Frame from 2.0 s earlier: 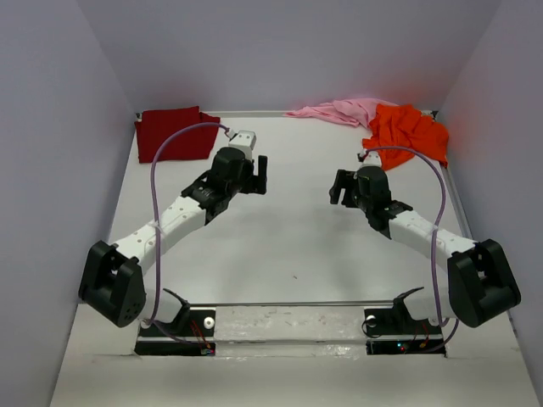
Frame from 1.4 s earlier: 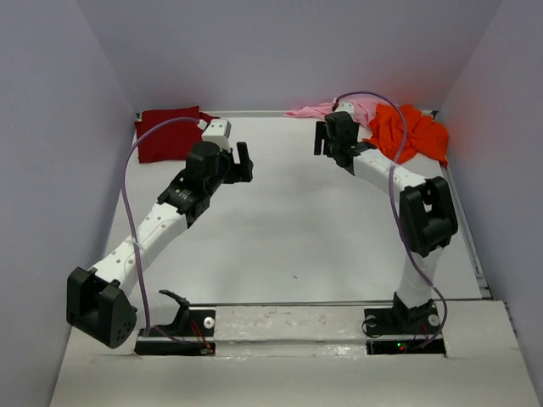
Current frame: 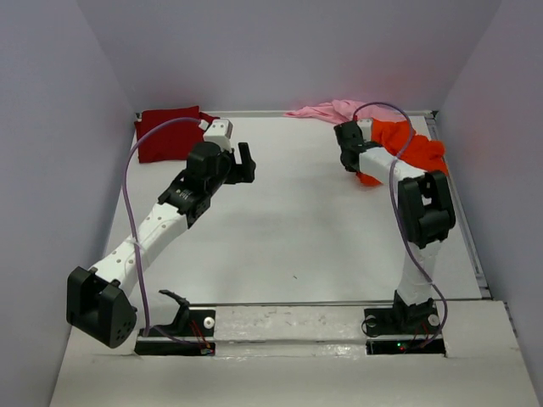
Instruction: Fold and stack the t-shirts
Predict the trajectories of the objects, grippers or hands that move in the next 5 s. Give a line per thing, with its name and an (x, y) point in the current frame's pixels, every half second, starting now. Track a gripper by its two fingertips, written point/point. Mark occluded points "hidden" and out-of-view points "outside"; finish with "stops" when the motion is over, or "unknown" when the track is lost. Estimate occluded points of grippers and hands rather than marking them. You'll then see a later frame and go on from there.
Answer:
orange t-shirt: (400, 151) (323, 192) (316, 200) (302, 211) (301, 212) (301, 212) (300, 213) (299, 213) (299, 213) (294, 210) (291, 208)
pink t-shirt: (356, 117) (350, 133) stops
robot's right gripper: (362, 167)/(362, 167) (306, 198)/(306, 198) (279, 218)/(279, 218) (265, 229)/(272, 226) (304, 208)/(317, 205) (314, 209)/(325, 206) (305, 208)/(315, 205) (300, 204)/(311, 201) (305, 211)/(309, 210) (308, 203)/(308, 203) (295, 174)/(295, 174)

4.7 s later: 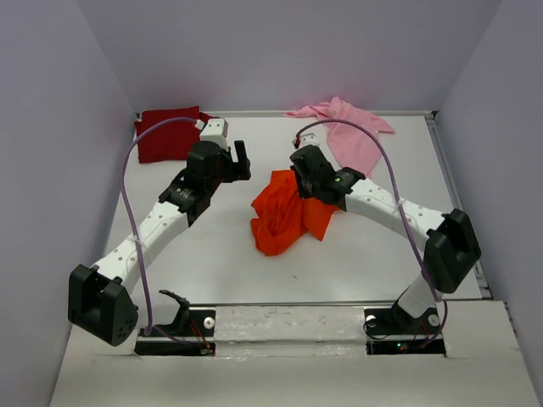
robot's right gripper: (304, 185)/(304, 185) (286, 180)/(286, 180) (262, 198)/(262, 198) (276, 187)/(287, 182) (308, 236)/(318, 231) (302, 235)/(312, 231) (298, 232)/(310, 228) (291, 228)/(302, 225) (293, 227)/(300, 225) (298, 225)/(298, 225) (300, 224)/(300, 224)

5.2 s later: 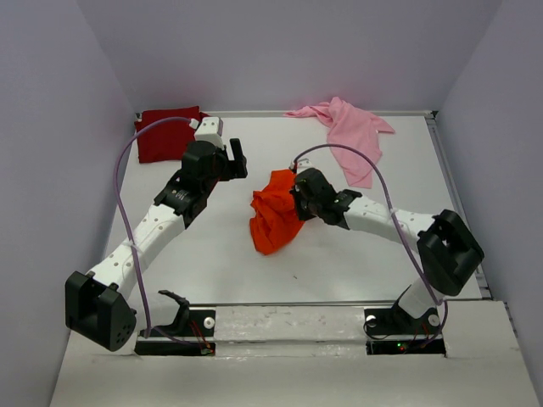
orange t-shirt: (283, 208) (298, 188) (317, 165) (335, 142) (321, 181) (306, 208) (300, 224) (300, 224) (299, 224) (289, 219) (279, 214)
robot's right gripper: (297, 209)/(297, 209) (292, 146)/(292, 146) (309, 76)/(309, 76) (357, 35)/(357, 35) (346, 29)/(346, 29) (246, 141)/(246, 141) (284, 169)/(302, 162) (319, 237)/(336, 234) (318, 248)/(320, 248) (294, 231)/(294, 231) (269, 222)/(272, 221)

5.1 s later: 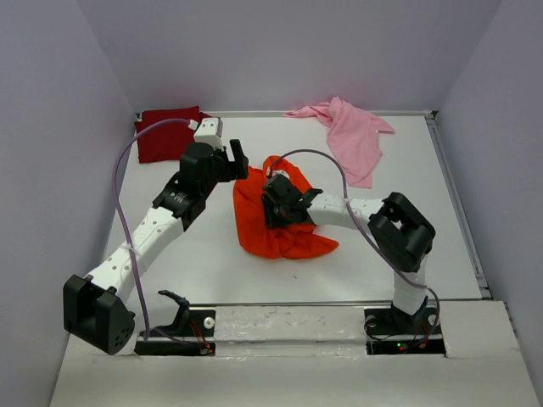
orange t-shirt: (277, 213) (277, 213) (277, 213) (277, 213) (277, 213) (277, 213) (278, 212) (284, 204) (292, 194) (297, 191) (302, 189)
robot's left gripper: (220, 160)/(247, 159) (221, 160)/(247, 159) (221, 160)/(247, 159) (221, 160)/(247, 159) (221, 160)/(247, 159) (221, 160)/(247, 159) (221, 160)/(247, 159) (220, 160)/(247, 159) (226, 161)/(252, 161) (270, 176)/(294, 181) (261, 176)/(284, 181)
robot's right gripper: (266, 223)/(277, 220) (297, 223)/(310, 220) (307, 248)/(319, 246) (301, 246)/(313, 245) (299, 251)/(310, 251) (300, 254)/(305, 254) (303, 253)/(303, 253) (299, 202)/(299, 202) (343, 93)/(343, 93) (364, 52)/(364, 52) (334, 32)/(334, 32)

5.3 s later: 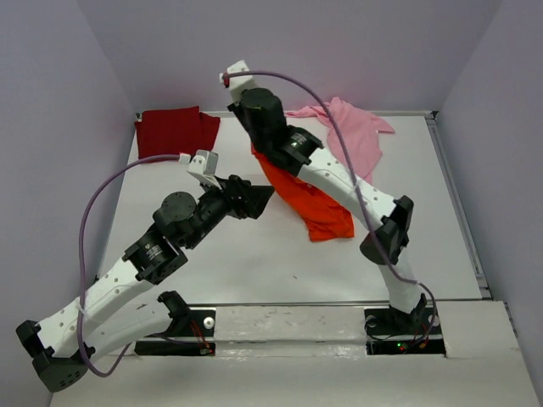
orange t-shirt: (305, 188) (300, 192) (301, 191) (304, 190) (304, 192) (304, 194) (304, 195) (304, 194) (296, 197) (282, 208) (298, 181)
robot's left gripper: (251, 181)/(273, 186) (280, 214)/(300, 217) (316, 217)/(338, 223) (329, 211)/(351, 219) (330, 217)/(341, 221) (333, 220)/(335, 221) (335, 221)/(335, 221) (328, 218)/(328, 218) (293, 189)/(293, 189) (211, 140)/(211, 140) (176, 138)/(176, 138)
robot's right gripper: (251, 99)/(251, 99) (276, 133)/(276, 133) (292, 146)/(292, 146) (299, 143)/(299, 143) (299, 148)/(299, 148) (298, 153)/(298, 153) (299, 159)/(299, 159) (296, 147)/(296, 147) (329, 133)/(329, 133) (365, 126)/(365, 126) (434, 103)/(434, 103)

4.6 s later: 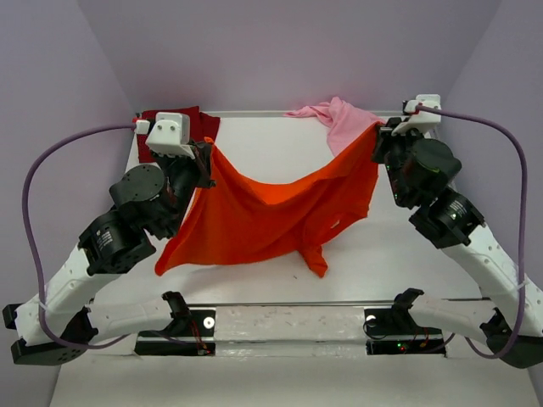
orange t-shirt: (277, 212) (305, 170) (300, 192) (282, 187) (279, 141) (290, 156) (304, 181) (303, 202) (285, 210) (279, 199) (279, 216)
robot's left gripper: (208, 142)/(208, 142) (156, 129)/(156, 129) (183, 117)/(183, 117) (197, 127)/(197, 127) (167, 112)/(167, 112) (175, 148)/(175, 148) (173, 68)/(173, 68) (206, 146)/(206, 146) (203, 143)/(203, 143) (194, 119)/(194, 119) (197, 142)/(197, 142)
robot's right gripper: (381, 121)/(381, 121) (458, 94)/(458, 94) (432, 72)/(432, 72) (343, 105)/(343, 105) (395, 79)/(395, 79) (403, 116)/(403, 116) (410, 15)/(410, 15) (318, 129)/(318, 129) (332, 126)/(332, 126) (343, 128)/(343, 128) (354, 161)/(354, 161)

